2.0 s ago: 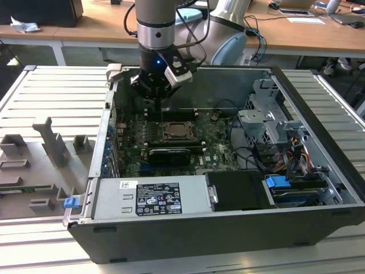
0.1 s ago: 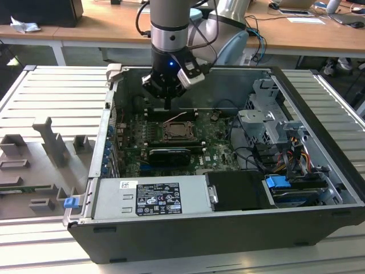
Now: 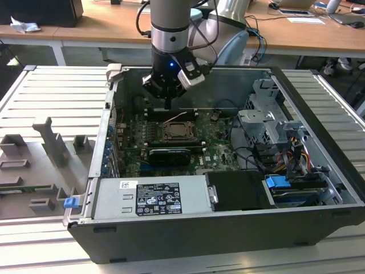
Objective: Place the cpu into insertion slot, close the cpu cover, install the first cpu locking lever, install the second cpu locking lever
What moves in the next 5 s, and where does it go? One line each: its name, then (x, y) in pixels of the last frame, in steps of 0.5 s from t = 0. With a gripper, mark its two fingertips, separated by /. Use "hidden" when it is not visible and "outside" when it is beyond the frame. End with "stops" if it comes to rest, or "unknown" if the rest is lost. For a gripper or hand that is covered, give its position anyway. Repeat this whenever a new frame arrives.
gripper: (168, 109)/(168, 109) (171, 111)/(171, 111) (175, 112)/(174, 112) (176, 112)/(176, 112) (178, 113)/(177, 113) (179, 114)/(179, 114) (181, 115)/(181, 115) (182, 116)/(181, 116) (182, 118)/(182, 118) stops

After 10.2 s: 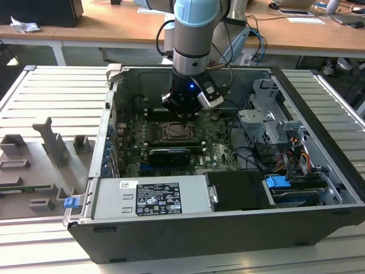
gripper: (184, 123)/(184, 123) (184, 123)/(184, 123) (185, 116)/(185, 116) (185, 116)/(185, 116) (185, 118)/(185, 118) (186, 119)/(185, 120) (186, 120)/(186, 120) stops

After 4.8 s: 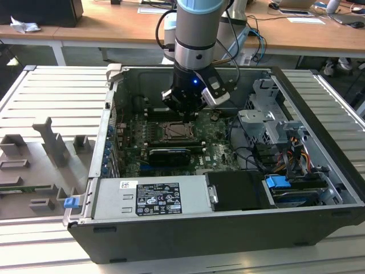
gripper: (186, 123)/(186, 123) (186, 123)/(186, 123) (186, 124)/(186, 124) (187, 124)/(186, 124) (187, 123)/(187, 123) (187, 125)/(187, 125) (187, 127)/(187, 127) (187, 128)/(187, 128) (187, 129)/(187, 129) stops

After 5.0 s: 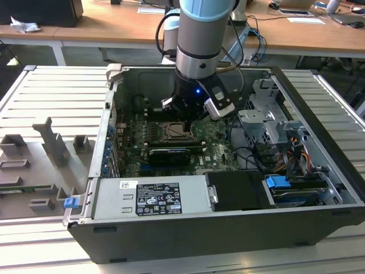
gripper: (187, 131)/(187, 131) (186, 133)/(186, 133) (181, 132)/(181, 132) (178, 132)/(178, 132) (177, 133)/(177, 133) (176, 135)/(176, 135) (170, 137)/(169, 137) (168, 139)/(168, 139) (168, 139)/(168, 139) (166, 140)/(165, 140) (164, 142)/(164, 142)

